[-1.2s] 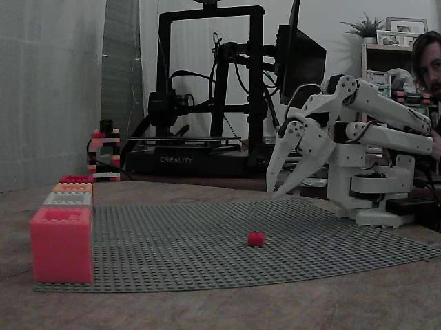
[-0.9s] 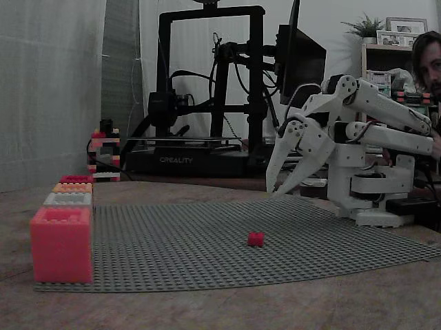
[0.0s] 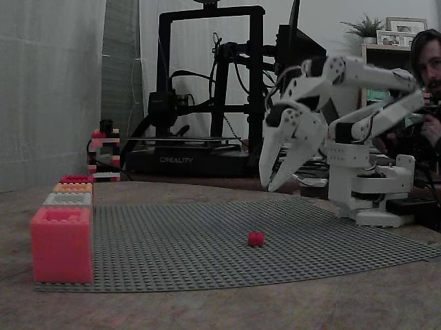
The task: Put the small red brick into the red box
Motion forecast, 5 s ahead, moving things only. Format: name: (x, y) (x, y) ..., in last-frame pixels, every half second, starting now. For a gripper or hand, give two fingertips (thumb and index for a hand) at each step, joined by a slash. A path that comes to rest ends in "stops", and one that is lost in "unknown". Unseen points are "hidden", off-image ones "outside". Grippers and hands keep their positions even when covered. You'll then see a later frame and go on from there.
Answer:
small red brick: (256, 239) (256, 239) (256, 239) (256, 239) (256, 239) (235, 228) (149, 181) (100, 160) (83, 160) hidden hidden
human hand on the right: (422, 124)/(424, 117) (419, 110)/(420, 105) (415, 105)/(415, 101) (413, 105)/(413, 100) (412, 105)/(413, 100) (411, 105)/(410, 101) (406, 101)/(398, 103) (400, 101)/(390, 105) (394, 102)/(385, 107) (404, 101)/(394, 104) (425, 105)/(415, 107)
human hand on the left: (392, 136)/(380, 146) (387, 138)/(379, 149) (384, 142)/(377, 152) (382, 145)/(376, 154) (381, 145)/(376, 154) outside outside outside outside outside (376, 122)/(369, 134)
gripper: (267, 189)/(266, 188) (272, 209)/(255, 207) (267, 230)/(251, 232) (269, 244)/(254, 247) (263, 246)/(252, 247) (243, 235)/(237, 235) (129, 173)/(123, 168) (95, 163)/(92, 157) (82, 168)/(79, 160) (90, 171)/(86, 166) (174, 147)/(174, 147)

